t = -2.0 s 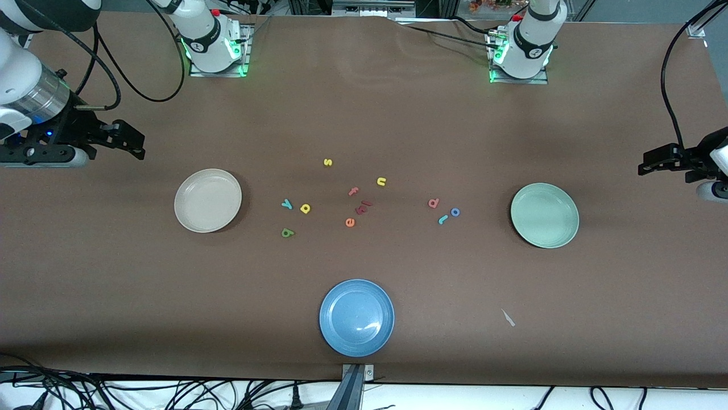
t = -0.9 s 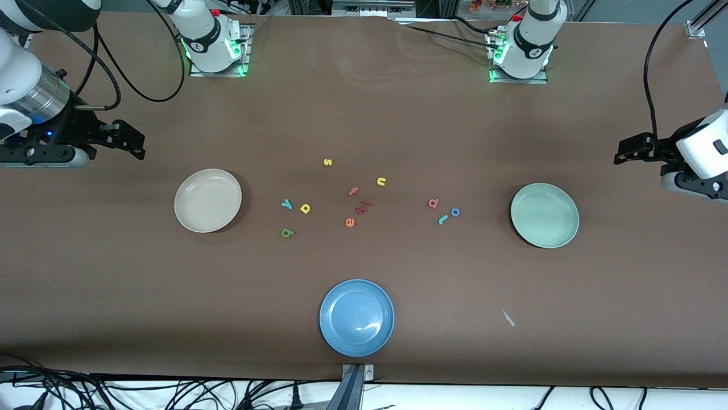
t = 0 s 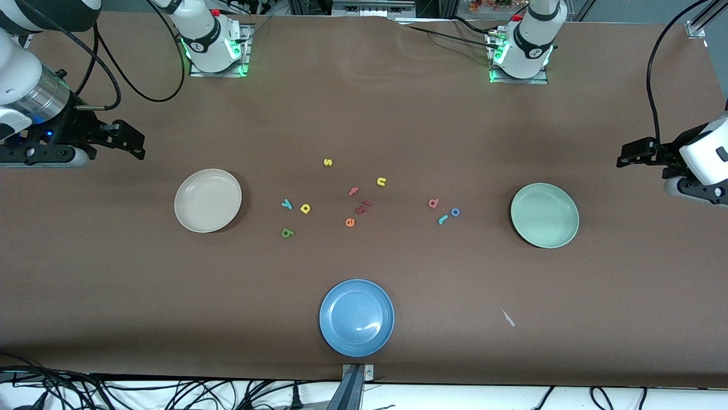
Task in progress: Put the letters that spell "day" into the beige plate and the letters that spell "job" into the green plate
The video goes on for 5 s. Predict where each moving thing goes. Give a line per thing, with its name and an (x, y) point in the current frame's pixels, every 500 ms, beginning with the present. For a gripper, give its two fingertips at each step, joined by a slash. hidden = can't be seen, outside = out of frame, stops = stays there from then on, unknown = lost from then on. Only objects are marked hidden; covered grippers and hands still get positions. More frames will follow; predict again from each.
robot's left gripper: (619, 163)/(661, 173) (619, 168)/(660, 179) (610, 169)/(652, 181) (611, 169)/(653, 181) (611, 169)/(653, 182) (610, 169)/(653, 182) (609, 169)/(652, 182) (551, 179)/(591, 186) (469, 198)/(503, 197) (449, 204)/(477, 201) (446, 208)/(468, 206)
robot's right gripper: (98, 156)/(142, 156) (98, 156)/(142, 156) (99, 156)/(142, 156) (99, 156)/(142, 156) (99, 156)/(142, 156) (99, 156)/(143, 156) (99, 155)/(143, 156) (99, 155)/(143, 156) (129, 159)/(171, 156) (213, 186)/(249, 185) (268, 203)/(298, 212)

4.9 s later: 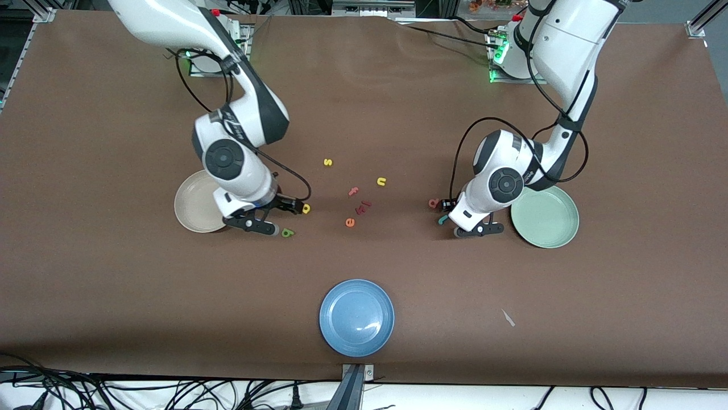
yellow letter d: (305, 208) (305, 208) hidden hidden hidden hidden hidden hidden hidden hidden (213, 181)
robot's left gripper: (446, 208)/(469, 206) (450, 209)/(463, 208) (454, 210)/(461, 209) (530, 202)/(538, 202) (541, 207)/(549, 207) (529, 216)/(554, 217) (471, 212)/(503, 208) (424, 219)/(450, 215) (430, 221)/(453, 218) (433, 221)/(450, 219) (439, 221)/(443, 221)
robot's right gripper: (263, 203)/(294, 210) (297, 198)/(318, 212) (298, 204)/(311, 213) (299, 206)/(310, 213) (291, 208)/(298, 213) (221, 199)/(230, 202) (205, 179)/(213, 182) (203, 180)/(219, 185) (211, 181)/(241, 187) (237, 202)/(269, 207) (276, 199)/(300, 213)

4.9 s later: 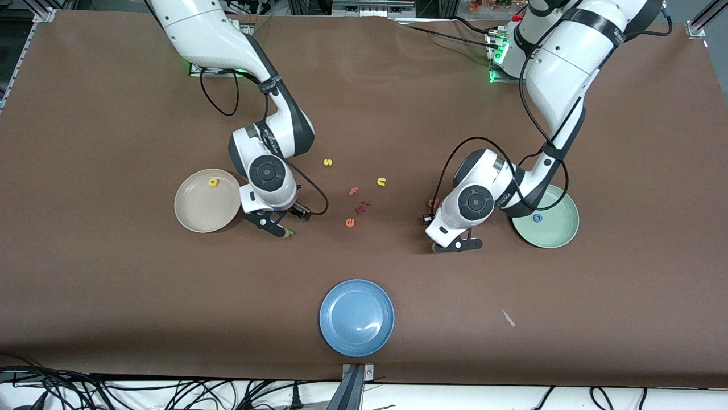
robot's left gripper: (439, 221)/(443, 221) (486, 221)/(490, 221) (540, 203)/(544, 204) (542, 194)/(550, 195) (510, 199)/(539, 201) (429, 199)/(460, 198) (416, 203)/(446, 201) (418, 199)/(446, 198) (421, 198)/(443, 198) (429, 202)/(435, 201) (462, 205)/(464, 205)
robot's right gripper: (274, 200)/(300, 214) (276, 202)/(294, 213) (276, 200)/(292, 212) (282, 202)/(291, 209) (281, 203)/(290, 209) (225, 196)/(236, 201) (206, 195)/(216, 199) (204, 195)/(226, 203) (226, 202)/(255, 210) (262, 218)/(283, 231) (278, 224)/(296, 238)

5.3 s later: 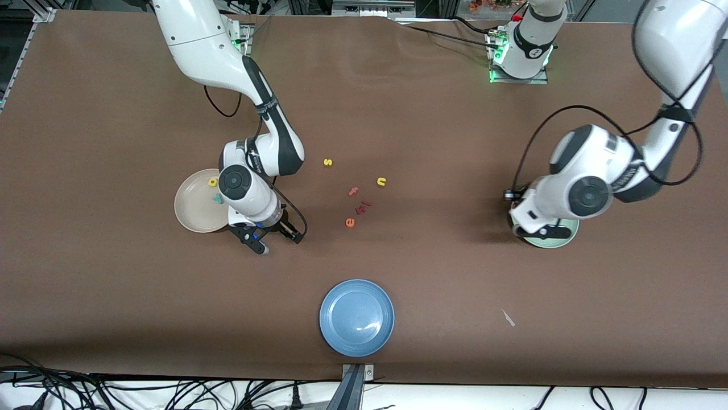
robot's left gripper: (517, 196)/(520, 196) (532, 194)/(537, 195) (529, 207)/(558, 211) (584, 209)/(629, 214) (587, 207)/(634, 215) (605, 194)/(651, 201) (607, 192)/(651, 195) (607, 190)/(651, 194) stops
robot's right gripper: (281, 225)/(297, 238) (285, 229)/(294, 236) (283, 231)/(291, 237) (226, 216)/(236, 221) (194, 196)/(205, 200) (181, 194)/(210, 202) (159, 187)/(194, 191) (120, 192)/(162, 193) (115, 172)/(155, 172) (102, 159)/(144, 158) (98, 157)/(140, 157)

